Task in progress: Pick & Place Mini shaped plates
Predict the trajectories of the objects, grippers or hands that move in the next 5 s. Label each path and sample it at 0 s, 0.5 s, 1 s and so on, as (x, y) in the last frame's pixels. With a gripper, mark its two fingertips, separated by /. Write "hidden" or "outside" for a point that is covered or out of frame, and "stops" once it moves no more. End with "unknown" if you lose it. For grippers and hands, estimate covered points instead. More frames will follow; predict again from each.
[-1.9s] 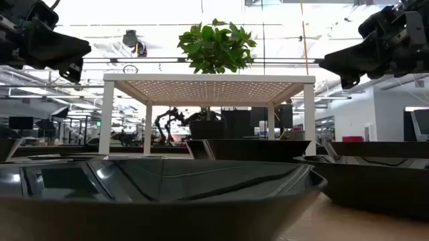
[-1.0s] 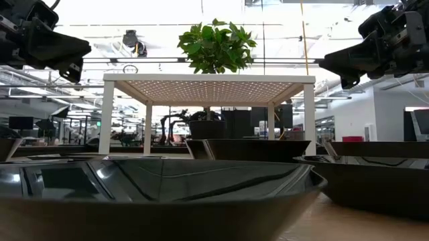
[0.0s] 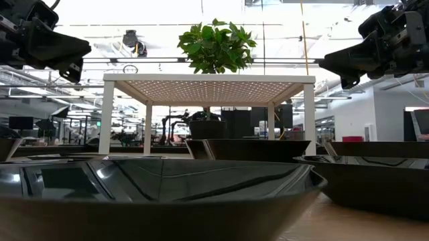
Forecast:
robot's right gripper: (328, 74)/(324, 78) (328, 73)/(324, 78) (328, 74)/(324, 78) (328, 74)/(324, 78) (328, 70)/(323, 75) (326, 53)/(322, 60) (330, 32)/(325, 41) (427, 93)/(417, 104) outside outside outside

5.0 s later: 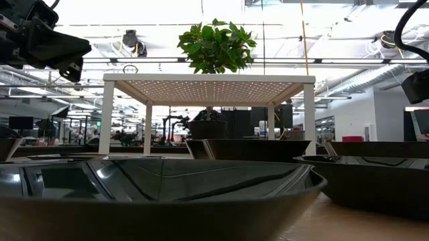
mini black plate: hidden hidden hidden hidden hidden hidden (281, 27) (265, 50) hidden hidden hidden
robot's right gripper: outside outside outside outside outside (345, 41)/(345, 41) (279, 34)/(279, 34) (266, 68)/(266, 68) (265, 85)/(265, 85) (266, 87)/(268, 89) (290, 32)/(289, 39)

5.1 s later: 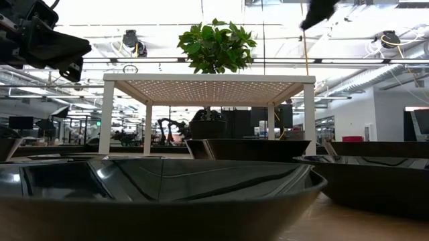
robot's right gripper: (308, 19)/(305, 27) outside outside outside outside outside outside outside outside outside outside

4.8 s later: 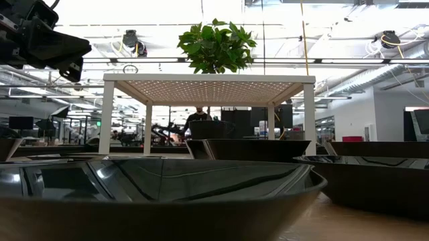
mini black plate: hidden hidden hidden hidden hidden (350, 56) (276, 45) (269, 57) (263, 70) hidden hidden
large black plate: (381, 151) (381, 151) (381, 151) (376, 151) (371, 151) stops
robot's right gripper: outside outside outside outside outside (342, 55)/(342, 55) (275, 45)/(275, 45) (265, 62)/(265, 62) (265, 72)/(265, 72) (267, 80)/(267, 80) (267, 80)/(267, 80)

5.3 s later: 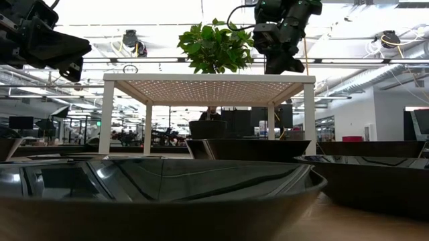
robot's left gripper: (91, 46)/(88, 43) (91, 46)/(88, 43) (91, 46)/(88, 43) (91, 46)/(88, 43) (91, 46)/(88, 43) (93, 47)/(90, 45) (95, 39)/(92, 35) (72, 93)/(66, 74) (78, 144)/(71, 134) (71, 168)/(61, 166) (70, 164)/(63, 163)
robot's right gripper: (268, 81)/(268, 81) (269, 81)/(269, 81) (266, 79)/(269, 82) (271, 35)/(273, 41) (302, 1)/(297, 11) (323, 11)/(315, 19) (328, 10)/(320, 17) (328, 11)/(320, 17) (328, 12)/(320, 17) stops

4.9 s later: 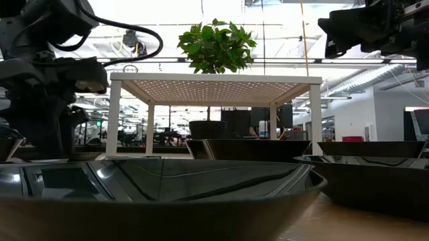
mini black shaped plate: (62, 157) (59, 158) (51, 119) hidden (234, 7) (238, 9) (244, 12) (250, 15) (255, 23) (259, 34) (262, 40)
robot's left gripper: (71, 165)/(61, 163) (64, 164)/(63, 164) (61, 112)/(60, 112) outside outside (237, 12)/(237, 12) (237, 12)/(238, 12) (239, 10)/(240, 10) outside/(247, 0) (202, 22)/(209, 15) (194, 43)/(201, 38)
robot's right gripper: (328, 14)/(320, 19) (328, 16)/(319, 21) (327, 14)/(319, 20) (320, 7)/(314, 13) (294, 30)/(294, 36) (261, 21)/(265, 28) (261, 24)/(265, 29) (260, 24)/(261, 25) (260, 27)/(260, 27) (251, 42)/(251, 42) (274, 56)/(274, 56)

